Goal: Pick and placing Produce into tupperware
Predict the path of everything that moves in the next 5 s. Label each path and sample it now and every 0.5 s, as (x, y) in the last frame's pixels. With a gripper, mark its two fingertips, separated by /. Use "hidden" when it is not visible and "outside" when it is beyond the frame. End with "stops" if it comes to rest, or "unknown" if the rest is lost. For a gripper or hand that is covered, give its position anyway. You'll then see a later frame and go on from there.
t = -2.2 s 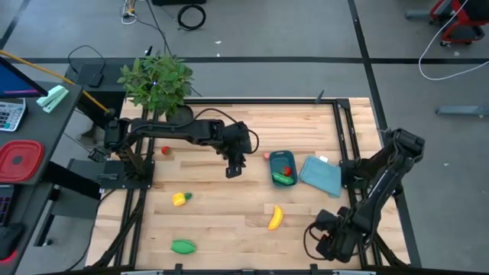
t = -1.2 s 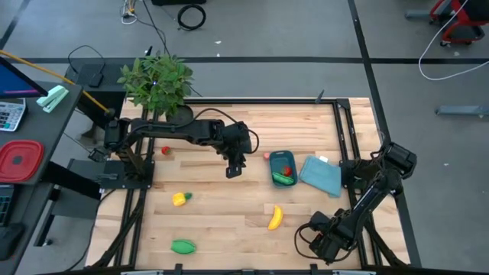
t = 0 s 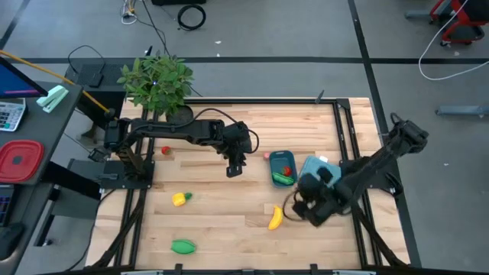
robot's left gripper: (245, 159)/(246, 164) (245, 158)/(246, 163) (244, 158)/(244, 163) (240, 160)/(241, 164) (222, 164)/(223, 169) (201, 175)/(203, 181) (183, 164)/(188, 174) (159, 159)/(165, 168) (165, 155)/(170, 163) stops
robot's right gripper: (297, 186)/(297, 186) (285, 160)/(286, 159) (283, 157)/(284, 156) (282, 162)/(285, 157) (282, 157)/(285, 150) (283, 152)/(288, 145) (284, 152)/(289, 145) (285, 152)/(289, 145) (285, 148)/(290, 141) stops

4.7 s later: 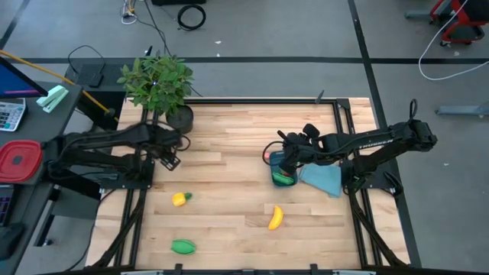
robot's left gripper: (161, 152)/(168, 158) (164, 153)/(172, 158) (160, 152)/(168, 154) (161, 152)/(169, 154) (169, 148)/(177, 149) (175, 146)/(182, 149) (176, 148)/(183, 151) (169, 147)/(176, 151) (172, 142)/(179, 146) stops

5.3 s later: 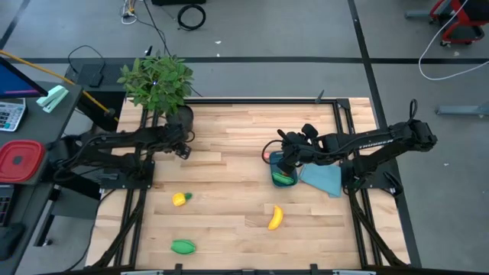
red toy strawberry: hidden hidden hidden hidden (229, 140) (259, 147) (279, 159) stops
robot's left gripper: (172, 142)/(182, 147) (175, 141)/(184, 145) (176, 142)/(184, 146) (202, 139)/(208, 142) (227, 137)/(231, 142) (266, 142)/(270, 150) (281, 155)/(286, 164) (284, 157)/(287, 163) (264, 152)/(266, 160) (259, 151)/(260, 160) (264, 150)/(265, 159)
robot's right gripper: (282, 148)/(287, 141) (282, 147)/(286, 141) (282, 147)/(286, 141) (282, 147)/(286, 141) (283, 142)/(289, 135) (303, 126)/(309, 120) (310, 130)/(316, 124) (306, 133)/(312, 127) (304, 138)/(310, 132) stops

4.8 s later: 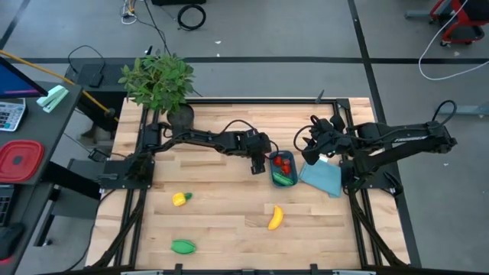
small pink toy fruit: (267, 156) hidden hidden hidden hidden hidden hidden (277, 167) stops
robot's left gripper: (263, 149)/(265, 158) (264, 153)/(266, 162) (267, 150)/(269, 159) (267, 153)/(269, 160) (271, 160)/(272, 163) (283, 159)/(284, 163) (283, 163)/(284, 172) (279, 177)/(280, 186) (264, 204)/(265, 214) (226, 174)/(227, 181) (210, 162)/(212, 169)
robot's right gripper: (303, 138)/(309, 131) (303, 137)/(309, 131) (303, 137)/(309, 131) (303, 137)/(308, 131) (303, 137)/(308, 131) (303, 137)/(308, 131) (303, 137)/(309, 131) (303, 138)/(308, 131) (302, 138)/(308, 132) (292, 176)/(291, 168) (291, 215)/(289, 206)

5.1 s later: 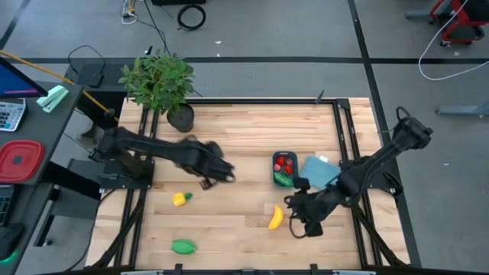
yellow toy banana: (276, 217) (276, 217) (276, 217) (276, 218) (277, 218) (275, 218) (273, 218) (271, 218) (270, 208) (276, 168) hidden
robot's left gripper: (201, 158)/(204, 164) (173, 155)/(178, 159) (169, 156)/(173, 160) stops
robot's right gripper: (290, 217)/(288, 209) (286, 219)/(283, 212) (279, 218)/(274, 208) (283, 220)/(274, 211) (282, 221)/(273, 213) (278, 224)/(269, 215) (278, 225)/(269, 216) (274, 221)/(268, 215) (268, 211)/(264, 205) (275, 173)/(274, 166) (280, 167)/(281, 161)

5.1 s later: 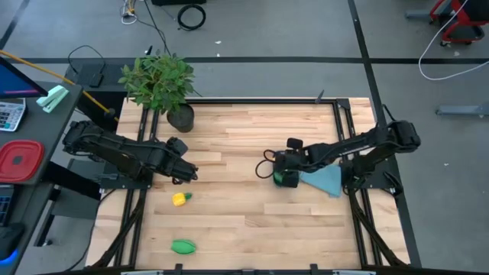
robot's left gripper: (170, 157)/(174, 160) (170, 157)/(173, 160) (171, 160)/(175, 165) (180, 169)/(186, 177) (180, 182)/(186, 191) (176, 196)/(182, 207) (171, 192)/(176, 205) (173, 195)/(177, 207) (179, 199)/(185, 210) (183, 195)/(189, 205) (187, 194)/(193, 203)
robot's right gripper: (282, 166)/(283, 159) (283, 164)/(284, 155) (283, 164)/(284, 154) (273, 165)/(275, 154) (275, 177)/(278, 167) (281, 183)/(283, 173) stops

